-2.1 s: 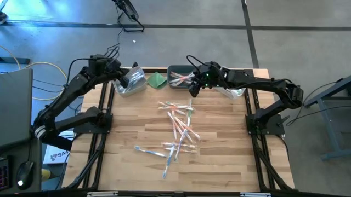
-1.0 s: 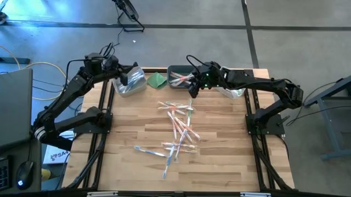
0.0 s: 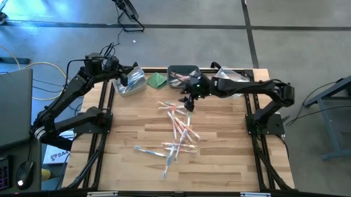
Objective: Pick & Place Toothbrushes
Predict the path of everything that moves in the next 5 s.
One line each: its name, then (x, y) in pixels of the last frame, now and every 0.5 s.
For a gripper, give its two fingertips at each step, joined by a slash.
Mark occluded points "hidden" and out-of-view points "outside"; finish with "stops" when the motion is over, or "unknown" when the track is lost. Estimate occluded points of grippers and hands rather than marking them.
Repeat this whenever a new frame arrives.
orange wrapped toothbrush: (174, 107) (174, 107) (174, 107) (174, 106) (172, 102) (171, 94) (175, 82) (179, 71) (180, 70) (182, 74) (182, 74)
robot's right gripper: (179, 100)/(181, 93) (177, 109)/(179, 103) (178, 110)/(180, 104) (180, 110)/(180, 107) (178, 106)/(178, 106) (177, 97)/(178, 96) (182, 87)/(182, 86) (187, 79)/(188, 79) (188, 73)/(188, 73) (189, 82)/(189, 81) (189, 79)/(189, 78)

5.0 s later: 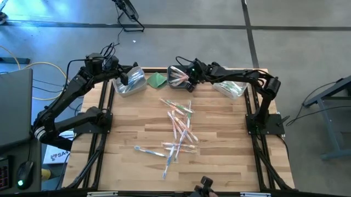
orange wrapped toothbrush: (182, 74) (181, 79) (181, 82) stops
robot's left gripper: (132, 67)/(132, 67) (132, 67)/(132, 67) (132, 67)/(132, 67) (132, 67)/(132, 67) (132, 68)/(132, 68) (140, 77)/(140, 77) (141, 87)/(141, 87) (141, 85)/(141, 85) stops
robot's right gripper: (189, 79)/(189, 78) (187, 77)/(190, 73) (183, 79)/(186, 76) (180, 81)/(181, 80) (177, 87)/(178, 87) (176, 94)/(176, 94) (179, 96)/(179, 96) (183, 103)/(183, 103) (183, 106)/(183, 102) stops

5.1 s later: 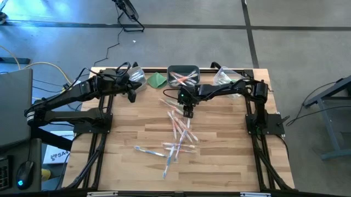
green wrapped toothbrush: (180, 106) (181, 103) (181, 101) (192, 95) (208, 87) (225, 80) (227, 80) (227, 82) (228, 83) stops
robot's right gripper: (184, 108)/(184, 104) (183, 110)/(184, 106) (184, 107)/(184, 106) (187, 88)/(187, 87) (217, 80)/(218, 80) (235, 84)/(235, 84) (233, 86)/(233, 85) (232, 86)/(233, 85) (231, 86)/(234, 83) (216, 83)/(217, 82) (194, 71)/(195, 70)

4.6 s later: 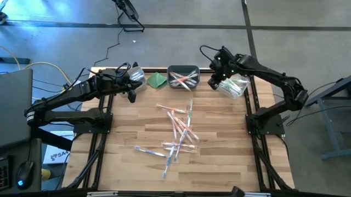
robot's left gripper: (142, 83)/(142, 83) (144, 84)/(144, 84) (146, 88)/(146, 88) (151, 93)/(151, 93) (159, 94)/(159, 94) (162, 92)/(162, 92) (162, 91)/(162, 91) (161, 90)/(161, 90) (161, 88)/(161, 91) (162, 90)/(162, 94) (164, 99)/(164, 103)
robot's right gripper: (210, 81)/(211, 80) (192, 69)/(193, 67) (192, 69)/(193, 68) (193, 70)/(193, 68) (198, 70)/(199, 68) (207, 69)/(208, 67) stops

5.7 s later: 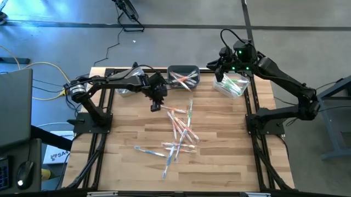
orange wrapped toothbrush: (171, 109) (171, 109) (171, 109) (171, 109) (171, 109) (171, 108) (171, 107) (171, 104) (171, 100) (172, 93) (175, 76)
robot's left gripper: (163, 100)/(163, 104) (163, 104)/(163, 108) (163, 104)/(163, 107) (161, 103)/(161, 107) (162, 107)/(161, 110) (162, 107)/(162, 110) (162, 108)/(162, 109) (160, 107)/(160, 108) (158, 102)/(158, 103) (159, 97)/(159, 98) (165, 80)/(165, 81)

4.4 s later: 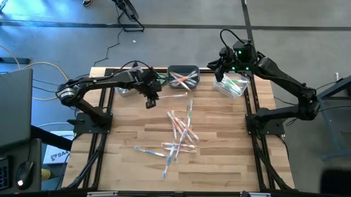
orange wrapped toothbrush: (171, 96) (174, 80) (178, 66) (185, 65) (188, 66) (186, 73) (185, 75) stops
robot's left gripper: (159, 98)/(159, 99) (165, 85)/(165, 85) (166, 72)/(166, 73) (173, 73)/(173, 73) (179, 71)/(179, 72) (175, 79)/(175, 80) (173, 77)/(175, 80) (174, 79)/(177, 82) (180, 84)/(181, 86) (183, 87)/(183, 87) (184, 93)/(184, 93)

